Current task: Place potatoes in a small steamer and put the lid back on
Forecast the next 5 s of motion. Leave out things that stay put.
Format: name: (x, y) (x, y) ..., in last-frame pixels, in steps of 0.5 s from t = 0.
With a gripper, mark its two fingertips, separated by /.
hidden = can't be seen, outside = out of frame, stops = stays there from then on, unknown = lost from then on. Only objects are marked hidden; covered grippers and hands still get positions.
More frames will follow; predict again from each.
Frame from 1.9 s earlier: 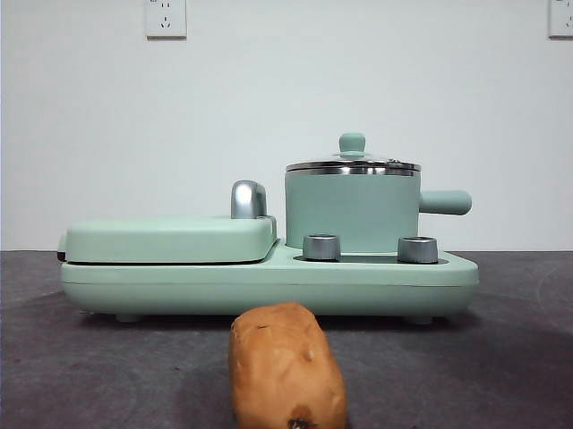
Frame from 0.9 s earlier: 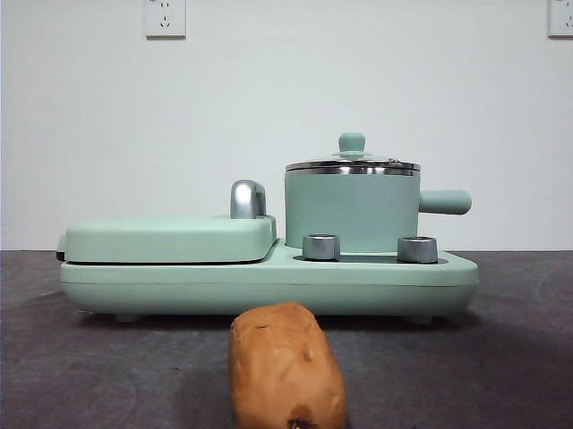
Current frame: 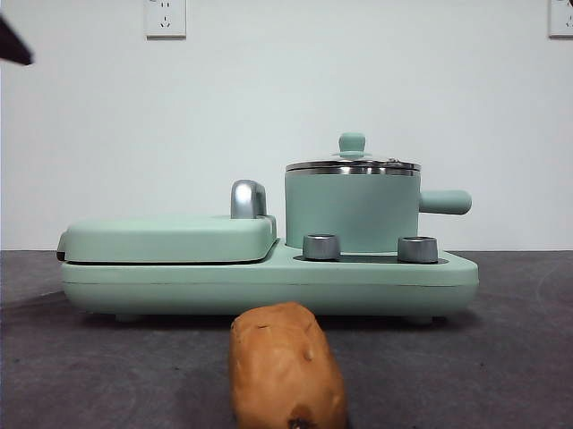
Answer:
glass lid with green knob: (353, 158) (353, 158) (353, 158) (353, 158) (353, 158) (353, 158) (353, 158) (353, 158) (353, 158) (338, 120) (250, 30)
left gripper: (0, 107)/(32, 63) (99, 27)/(135, 3) (97, 86)/(142, 35) (182, 104)/(232, 38) (290, 114)/(352, 66) (325, 146)/(389, 128) (325, 153)/(381, 144) (338, 152)/(375, 148) (341, 152)/(367, 149) (327, 107)/(352, 102) (244, 9)/(269, 4)
right gripper: outside outside (565, 23)/(571, 76) outside outside outside outside outside outside outside (380, 21)/(452, 57)

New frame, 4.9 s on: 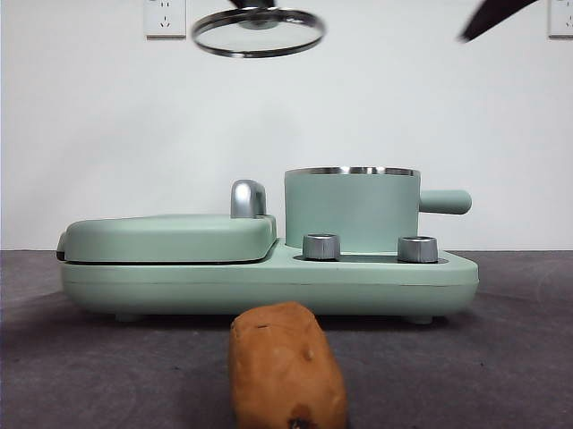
glass lid with green knob: (258, 31) (190, 20) (146, 14) (144, 14) (144, 14) (139, 15) (143, 14) (149, 13) (153, 13) (166, 11) (188, 9)
orange-brown potato: (286, 372) (286, 372) (286, 372) (288, 373) (285, 270) (313, 141) (340, 131) (352, 167) (354, 188) hidden hidden
right gripper: (394, 0)/(461, 39) (278, 168)/(383, 187) (201, 311)/(332, 312) (219, 376)/(323, 361) (237, 273)/(307, 257) (283, 139)/(332, 133) (318, 129)/(357, 126) (333, 164)/(366, 161) (335, 184)/(367, 182) (331, 160)/(377, 171) (381, 32)/(431, 46)

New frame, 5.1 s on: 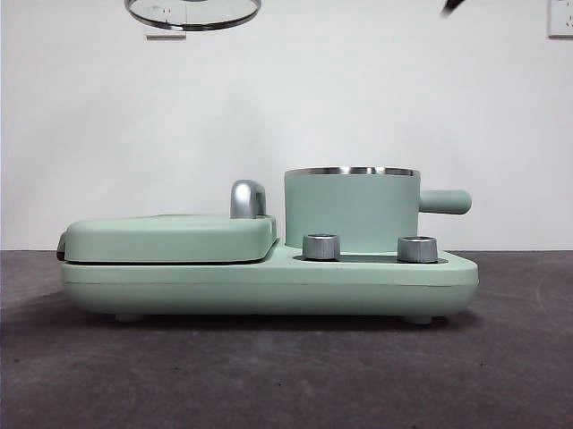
glass lid with green knob: (192, 8) (226, 4) (293, 34) (346, 107) (352, 148) (353, 155) stops
left gripper: outside outside (275, 8)/(306, 3) (332, 90)/(361, 87) (339, 134)/(366, 133) (340, 147)/(367, 145) (340, 151)/(367, 149) (323, 156)/(383, 151) outside outside outside

